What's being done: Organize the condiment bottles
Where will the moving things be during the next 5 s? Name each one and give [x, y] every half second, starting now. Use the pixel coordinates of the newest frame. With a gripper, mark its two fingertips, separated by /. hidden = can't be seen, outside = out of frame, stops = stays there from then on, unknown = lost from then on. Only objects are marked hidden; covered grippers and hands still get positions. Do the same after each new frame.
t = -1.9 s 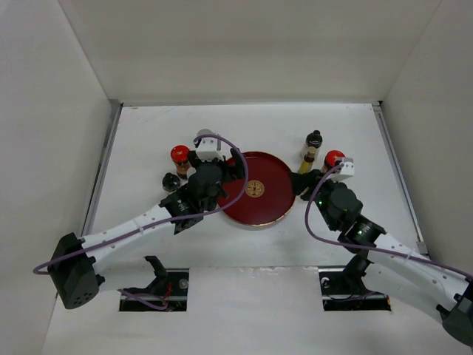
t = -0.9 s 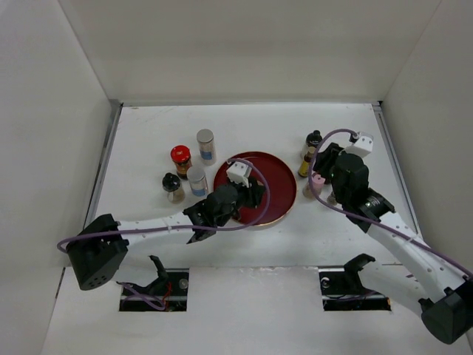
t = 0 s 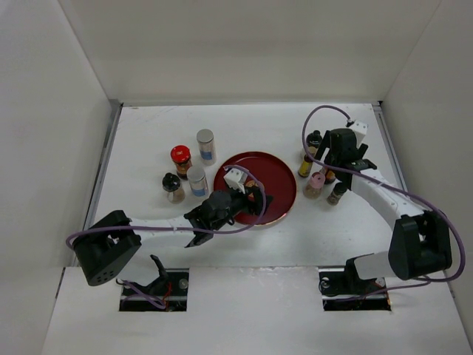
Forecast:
red-lidded dark sauce jar: [331, 166] [331, 166] [340, 155] [310, 133] [267, 154] [261, 154] stops
robot's left gripper: [254, 188]/[272, 196] [253, 187]/[271, 194] [251, 186]/[269, 193] [242, 180]/[260, 186] [235, 178]/[254, 183] [233, 177]/[251, 181] [224, 172]/[244, 176] [191, 168]/[216, 166] [183, 164]/[210, 160] [184, 171]/[208, 169] [188, 172]/[205, 170]
robot's right gripper: [324, 152]/[346, 161] [327, 156]/[344, 163] [343, 144]/[361, 153] [303, 112]/[323, 117] [259, 144]/[277, 143] [254, 146]/[272, 145] [253, 126]/[277, 127] [283, 151]/[292, 152] [278, 160]/[296, 161] [275, 164]/[294, 164] [275, 163]/[294, 164]

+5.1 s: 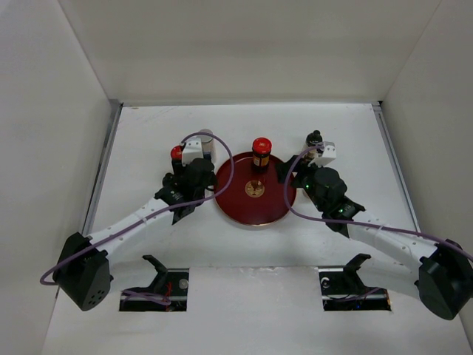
silver-lidded white shaker: [197, 181] hidden hidden [241, 155] stops
silver-lidded white shaker: [206, 146] [206, 146] [206, 146] [206, 146] [206, 146] [206, 146] hidden hidden [214, 146] [225, 159] [231, 170]
robot's left gripper: [188, 172]/[204, 170] [191, 160]/[209, 159] [222, 145]/[239, 146] [233, 143]/[249, 144] [229, 133]/[254, 134] [190, 123]/[216, 118] [193, 133]/[217, 130] [198, 136]/[213, 134] [202, 135]/[219, 134] [214, 143]/[232, 144] [221, 157]/[238, 159]

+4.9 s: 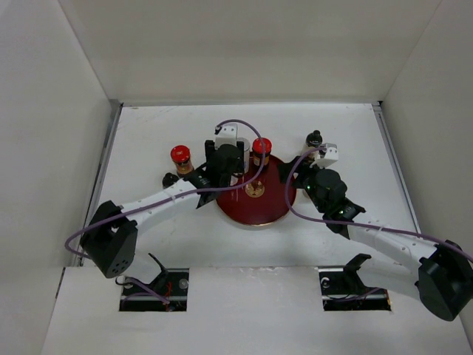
robot's left gripper: [220, 155]/[237, 156] [221, 155]/[244, 158] [197, 143]/[223, 141] [167, 151]/[193, 143] [168, 157]/[193, 150] [173, 158]/[190, 154] [188, 151]/[206, 148] [189, 146]/[210, 144] [204, 172]/[225, 174] [217, 180]/[236, 183] [218, 182]/[237, 185]

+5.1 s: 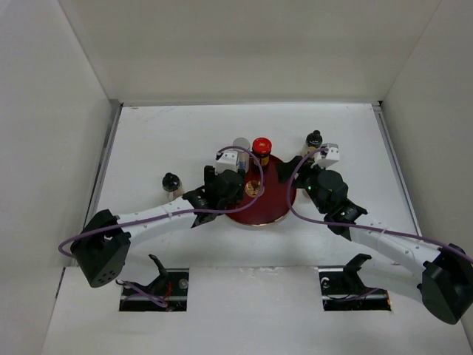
black-capped tan spice bottle: [173, 188] [173, 188] hidden hidden hidden hidden hidden hidden hidden [256, 177] [256, 177]
robot's left gripper: [219, 181]/[238, 184] [209, 166]/[233, 167] [166, 174]/[189, 168] [161, 184]/[183, 176] [162, 183]/[178, 176] [178, 161]/[196, 156] [237, 152]/[256, 154] [251, 165]/[267, 168] [250, 162]/[273, 166] [258, 149]/[282, 155] [203, 160]/[219, 159]
robot's right gripper: [276, 163]/[296, 164] [276, 163]/[296, 164] [276, 163]/[296, 164] [275, 164]/[295, 165] [275, 164]/[295, 165] [275, 164]/[295, 165] [298, 157]/[312, 161] [308, 155]/[321, 160] [308, 155]/[324, 161] [317, 158]/[322, 160] [317, 139]/[335, 148]

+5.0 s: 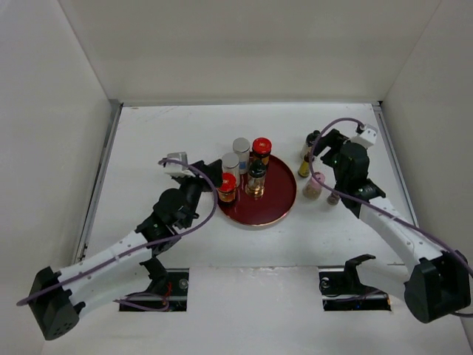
black-capped white seasoning bottle: [312, 146] [312, 146] [312, 146] [312, 146] [321, 125] [280, 172] [258, 195] [248, 198] stops
robot's left gripper: [203, 160]/[219, 159] [169, 183]/[183, 176] [172, 189]/[185, 182] [173, 187]/[187, 180] [173, 188]/[190, 179] [173, 187]/[191, 179] [174, 187]/[192, 178] [174, 187]/[192, 178] stops
robot's right gripper: [317, 139]/[335, 148] [310, 129]/[332, 137] [304, 135]/[324, 140] [308, 137]/[322, 141] [320, 118]/[336, 123] [271, 153]/[287, 152] [246, 184]/[262, 180] [237, 192]/[256, 186] [294, 153]/[299, 154] [307, 170]/[326, 175] [311, 174]/[323, 177]

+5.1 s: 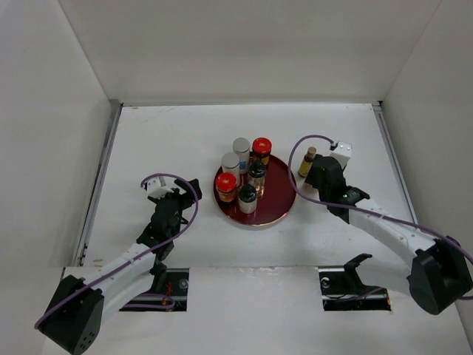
pink-capped spice bottle: [314, 185] [294, 180] [279, 187] stops
small yellow-labelled bottle: [307, 162] [307, 162] [307, 162] [307, 162] [307, 162] [307, 162] [307, 162] [297, 159] [282, 163] [278, 163] [278, 163]
robot's right gripper: [312, 170]/[325, 174] [282, 169]/[295, 170] [271, 177]/[290, 177] [306, 148]/[320, 152] [307, 145]/[319, 147] [307, 148]/[317, 150] [308, 150]/[316, 152] [297, 142]/[305, 143] [280, 151]/[287, 152] [277, 145]/[291, 145] [334, 176]/[351, 185]

